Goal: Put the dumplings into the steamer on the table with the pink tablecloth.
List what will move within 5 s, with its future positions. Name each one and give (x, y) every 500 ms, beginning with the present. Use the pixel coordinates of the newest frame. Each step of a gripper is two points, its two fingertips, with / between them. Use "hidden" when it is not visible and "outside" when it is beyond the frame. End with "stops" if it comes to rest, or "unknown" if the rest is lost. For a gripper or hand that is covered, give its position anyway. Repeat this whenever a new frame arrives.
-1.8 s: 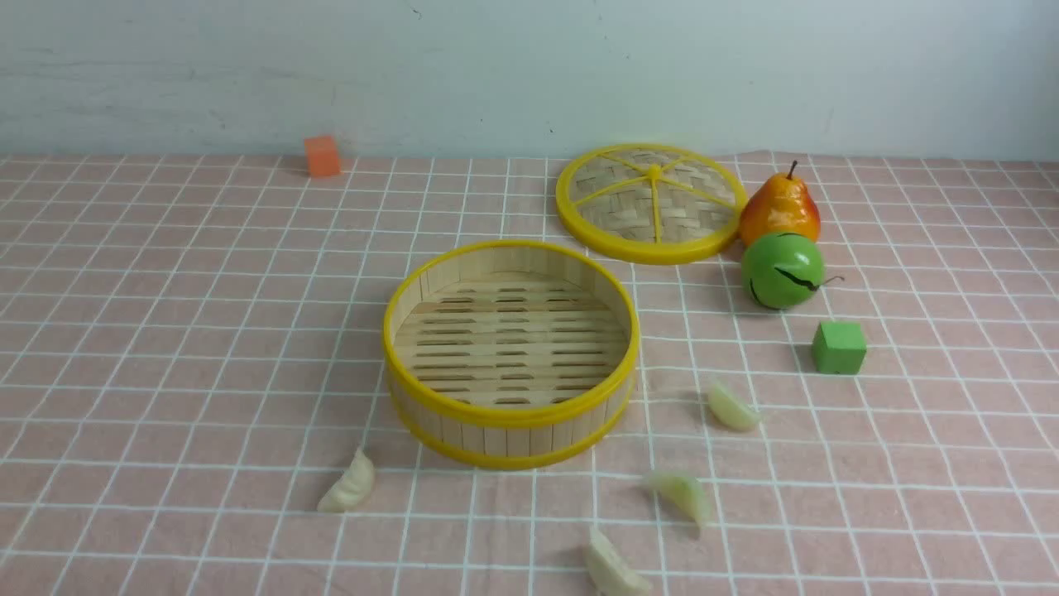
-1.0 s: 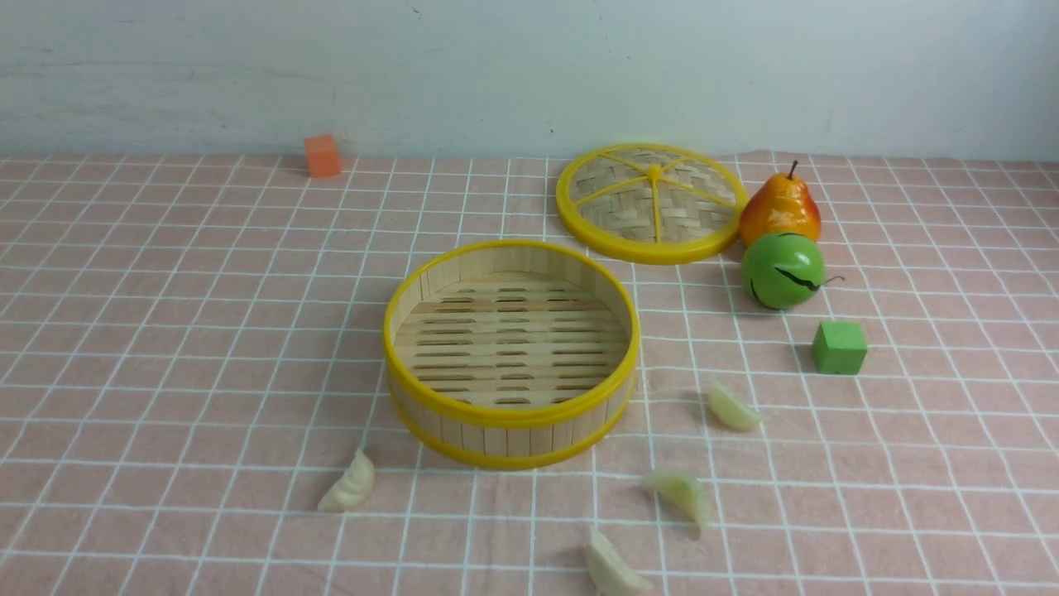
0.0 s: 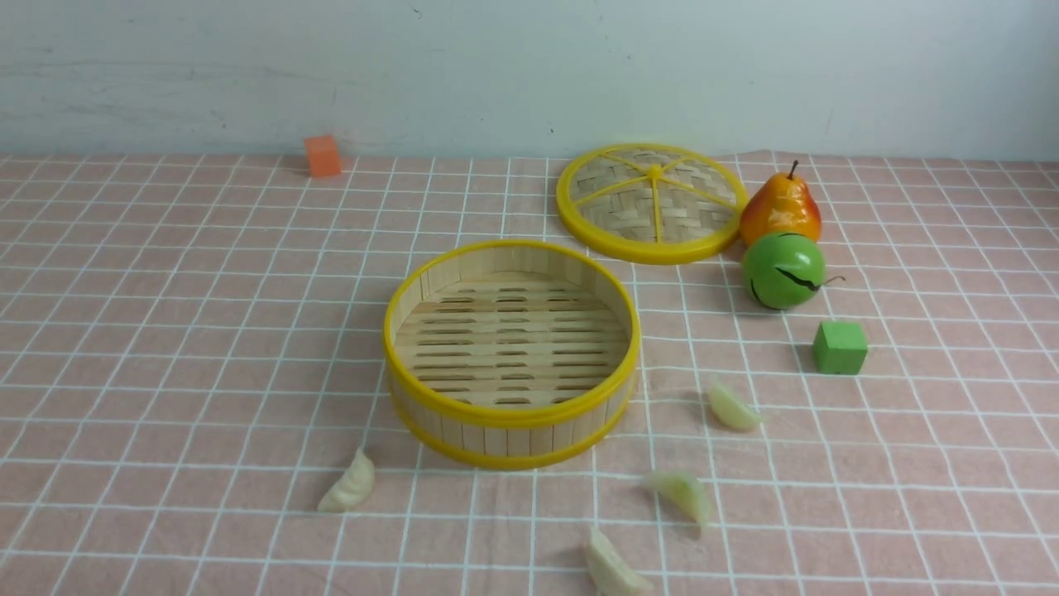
white dumpling: (349, 483) (349, 483) (349, 483) (349, 483) (349, 483) (348, 484) (352, 445) (416, 346) (514, 303) (540, 328) (541, 328)
robot's left gripper: outside (34, 592)/(32, 563) (32, 558)/(23, 530) (32, 503)/(32, 503) (242, 502)/(271, 507) (291, 472)/(361, 494) (341, 481)/(373, 492) (423, 289)/(451, 291) (532, 307)/(556, 312) (533, 328)/(573, 331) (502, 205)/(562, 211)

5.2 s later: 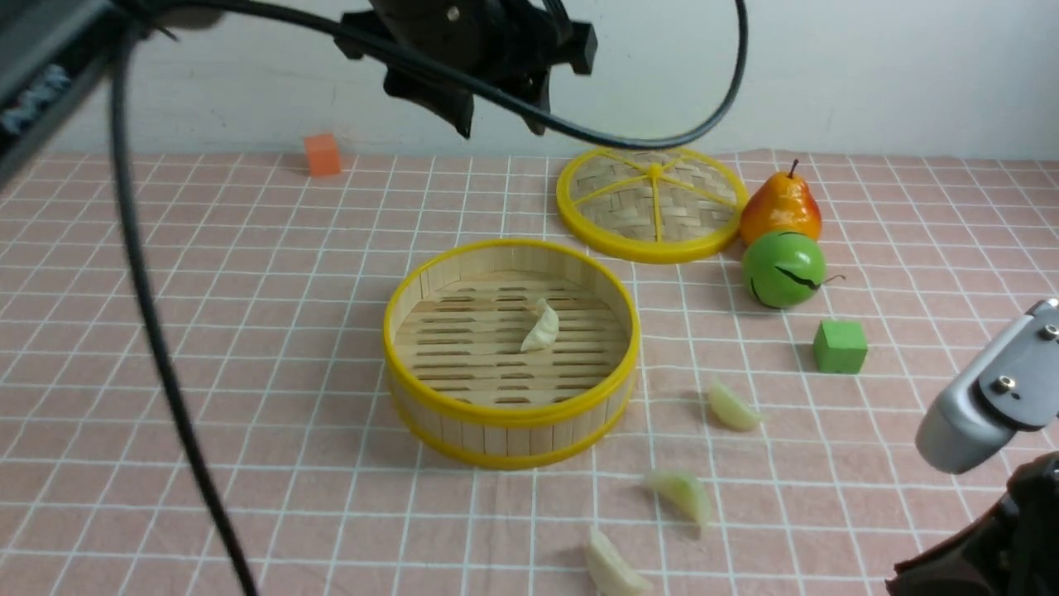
white dumpling: (614, 566) (614, 566) (614, 566) (604, 539) (586, 487) (559, 439) (524, 393) (502, 363) stops
pale green dumpling: (682, 495) (682, 495) (682, 495) (682, 495) (682, 495) (682, 495) (682, 495) (682, 496) (683, 500) (685, 503) (658, 472)
robot's left gripper: (478, 120)/(545, 127) (322, 128)/(357, 132) (42, 492)/(58, 497) outside outside outside outside outside stops
robot's right gripper: outside (842, 544)/(850, 532) (631, 557)/(643, 535) (565, 572)/(614, 516) (603, 582)/(626, 556) (454, 348)/(482, 327) (485, 365)/(511, 353) (486, 311)/(556, 278) (599, 388)/(647, 345) (679, 495)/(720, 455) (668, 522)/(702, 485)

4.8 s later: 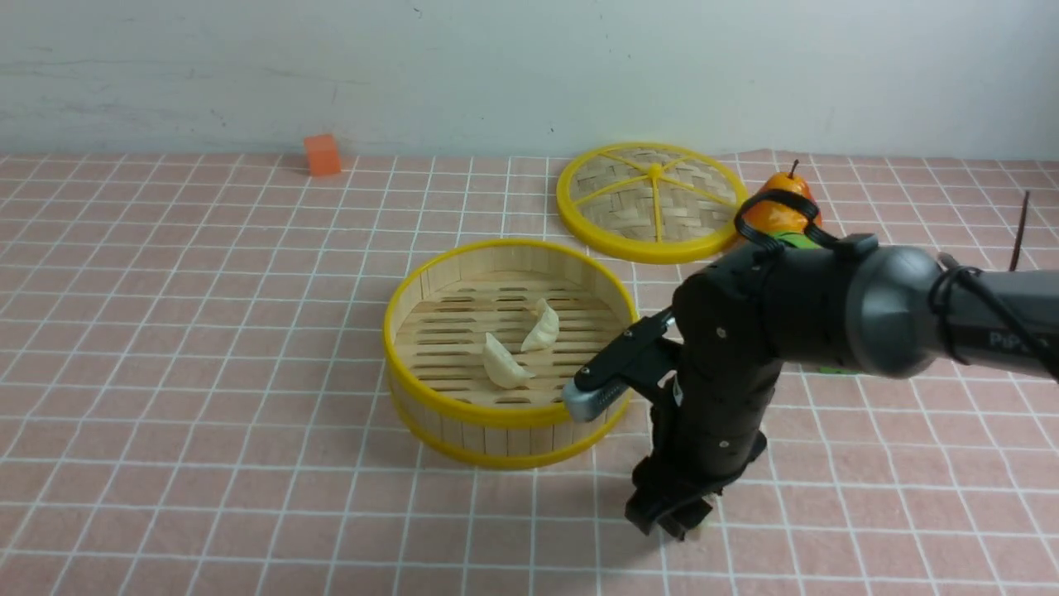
pale green dumpling: (680, 512) (613, 393) (560, 310) (566, 367) stops
pale green dumpling: hidden hidden (731, 407) (731, 407) (731, 407) (731, 407) (733, 411) hidden hidden hidden (460, 339)
robot's left gripper: outside outside outside outside outside outside outside outside outside outside (46, 556)/(77, 567)
robot's right gripper: (662, 523)/(699, 484) (667, 489)/(686, 469) (543, 312)/(565, 299) (557, 381)/(585, 362) (563, 249)/(626, 214) (756, 376)/(810, 351) (702, 414)/(750, 395) (705, 386)/(730, 377) (480, 281)/(506, 266) (442, 342)/(472, 324) (476, 227)/(518, 203)

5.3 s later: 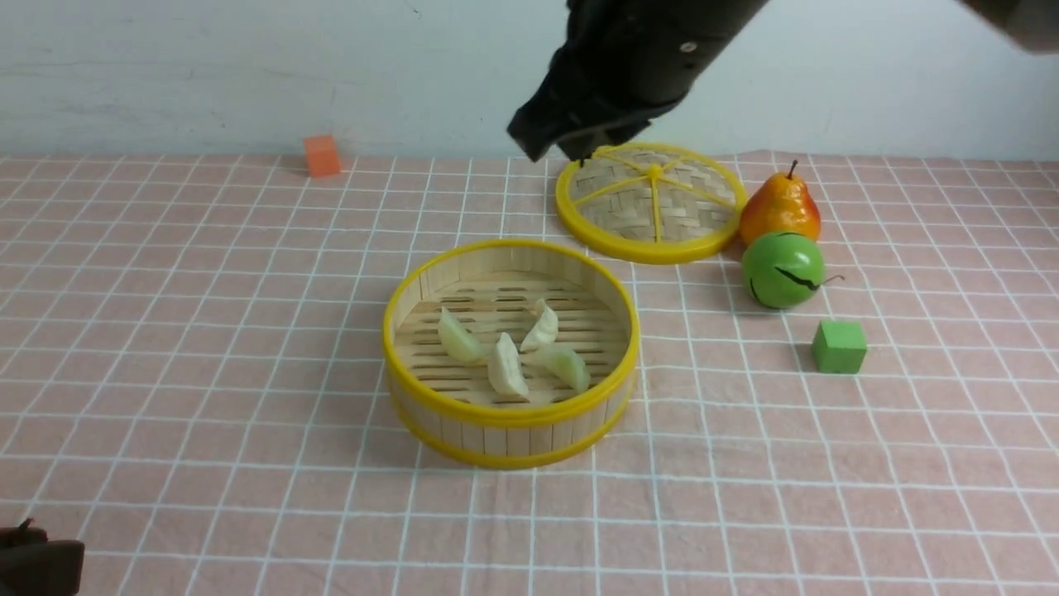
robot's left gripper: (47, 555)/(79, 568) (45, 555)/(79, 568) (44, 554)/(80, 568) (43, 554)/(82, 569) (41, 553)/(83, 569) (40, 552)/(85, 570) (39, 552)/(85, 570) (39, 552)/(85, 570) (35, 444)/(80, 462) outside outside
robot's right gripper: (561, 146)/(567, 142) (760, 176)/(760, 176) (935, 245)/(937, 243) (920, 295)/(922, 293) outside outside outside stops

